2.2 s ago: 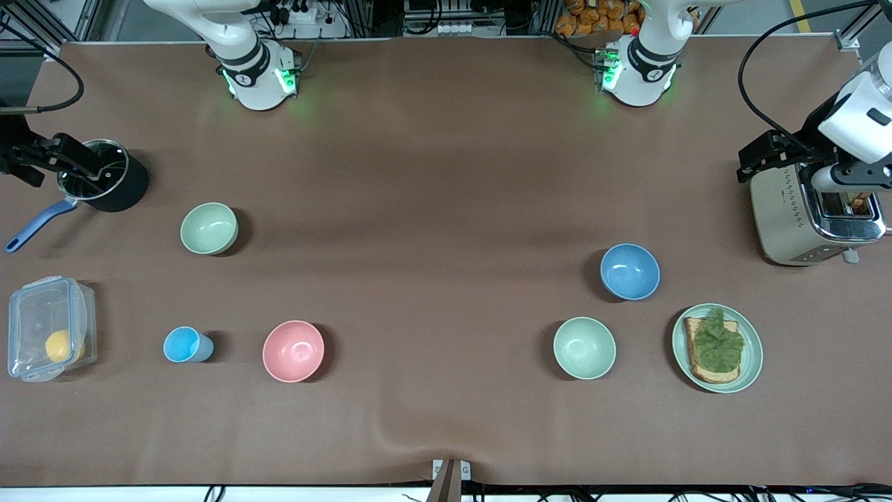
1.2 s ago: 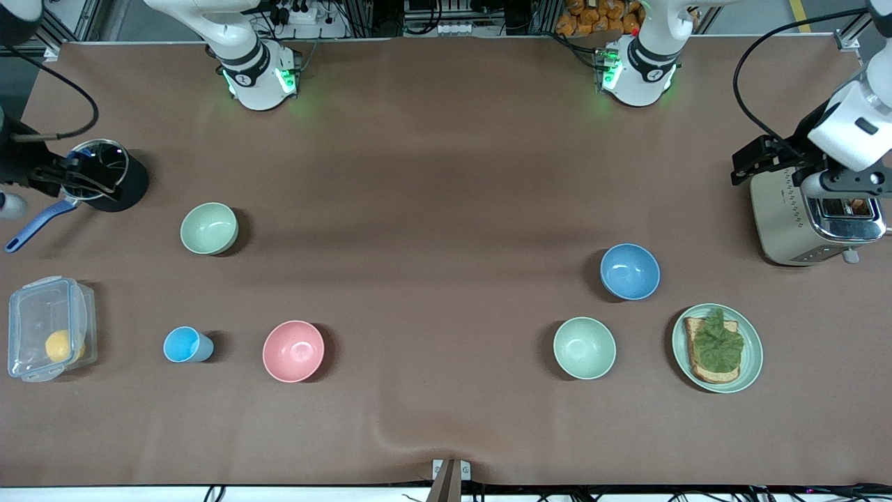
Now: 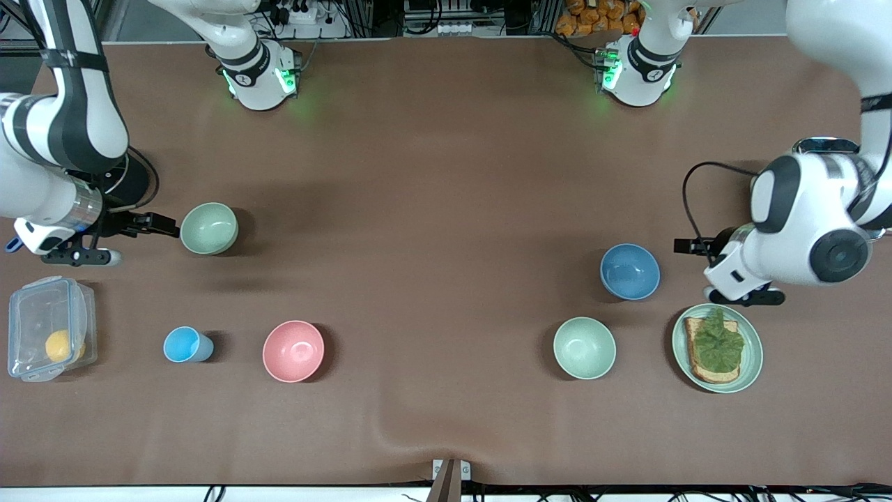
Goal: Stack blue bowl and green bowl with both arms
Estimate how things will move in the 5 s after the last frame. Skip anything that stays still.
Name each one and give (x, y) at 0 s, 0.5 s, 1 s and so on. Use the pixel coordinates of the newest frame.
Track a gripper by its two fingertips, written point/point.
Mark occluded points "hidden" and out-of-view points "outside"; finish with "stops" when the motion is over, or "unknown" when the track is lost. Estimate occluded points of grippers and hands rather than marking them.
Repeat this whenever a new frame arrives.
green bowl: (209, 229) (209, 229) (209, 229) (210, 229) (211, 228) (213, 223) (217, 229) (219, 234) (270, 232) (345, 223) (407, 210)
blue bowl: (630, 272) (630, 272) (630, 272) (630, 272) (630, 272) (630, 272) (630, 272) (627, 276) (626, 275) (620, 273) (610, 271)
robot's left gripper: (680, 245)/(724, 245) (664, 260)/(705, 261) (643, 280)/(680, 280) (637, 282)/(674, 281) (639, 281)/(676, 280) (635, 280)/(671, 278) (637, 279)/(662, 278) (646, 278)/(650, 278) (650, 278)/(652, 278) (646, 270)/(648, 270) (631, 269)/(633, 269)
robot's right gripper: (137, 233)/(175, 233) (155, 242)/(191, 240) (150, 250)/(185, 246) (171, 252)/(195, 248) (180, 250)/(194, 248) (177, 245)/(200, 241) (191, 243)/(199, 241) (191, 239)/(192, 238) (236, 234)/(237, 234) (320, 221)/(321, 222) (383, 200)/(385, 201)

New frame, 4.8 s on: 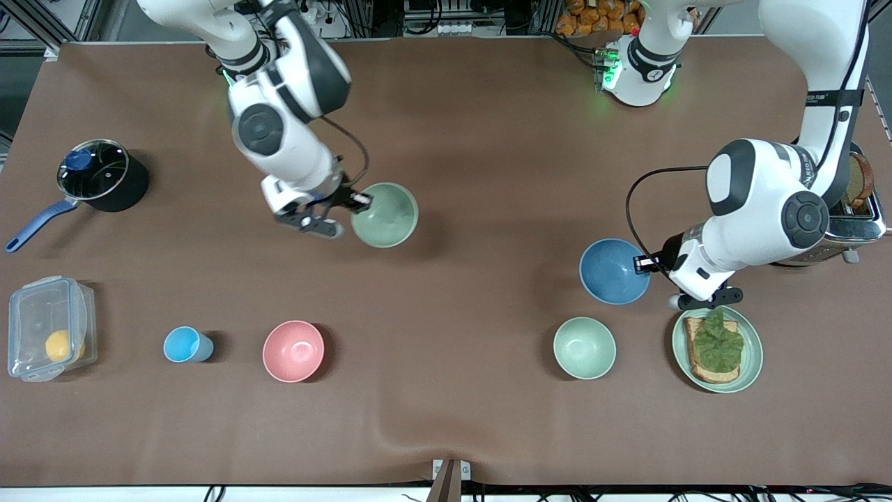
green bowl: (385, 215) (433, 204) (448, 199) stops
blue bowl: (615, 272) (604, 269) (599, 268) (599, 268) (590, 261) (527, 232) (485, 215) (470, 200) (464, 196) (459, 194) (456, 194)
robot's left gripper: (636, 270)/(638, 270) (625, 268)/(628, 268) (621, 267)/(623, 267) (621, 267)/(623, 266) (613, 260)/(616, 260) (551, 231)/(553, 231) (503, 212)/(505, 212) (491, 199)/(493, 199) (489, 194)/(491, 194) (483, 193)/(486, 193) (478, 193)/(480, 193)
robot's right gripper: (358, 209)/(359, 209) (406, 199)/(408, 199) (424, 194)/(425, 195) (426, 193)/(431, 195) (404, 187)/(431, 201) (376, 194)/(398, 221) (395, 202)/(408, 233) (404, 203)/(415, 234) stops

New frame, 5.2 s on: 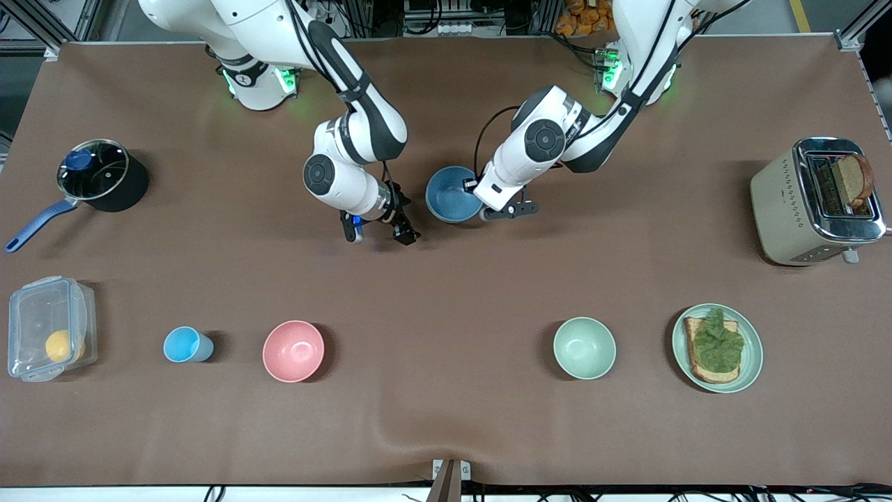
robot's left gripper: (477, 192)/(479, 192) (471, 195)/(481, 193) (459, 195)/(491, 189) (503, 226)/(541, 217) (577, 269)/(619, 255) (662, 284)/(708, 271) (711, 258)/(759, 245) (708, 203)/(760, 194) (713, 192)/(769, 193) (739, 174)/(798, 178) (743, 168)/(803, 173)
robot's right gripper: (408, 204)/(417, 235) (409, 204)/(418, 235) (409, 204)/(418, 235) (386, 212)/(398, 244) (334, 222)/(349, 255) (282, 230)/(300, 262) (186, 221)/(214, 249) (91, 225)/(128, 240) (29, 199)/(73, 209) outside/(46, 181) outside/(44, 176)

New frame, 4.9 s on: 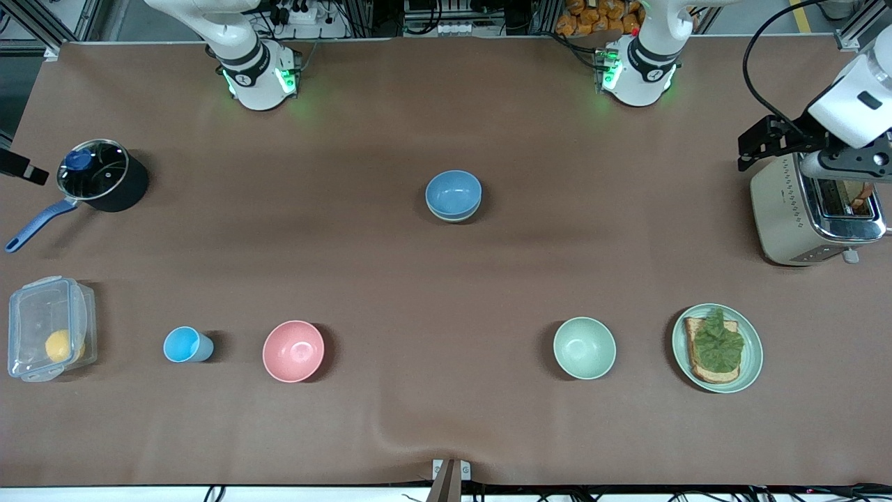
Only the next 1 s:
robot's right gripper: outside/(45, 179) outside/(41, 170) outside/(28, 153)

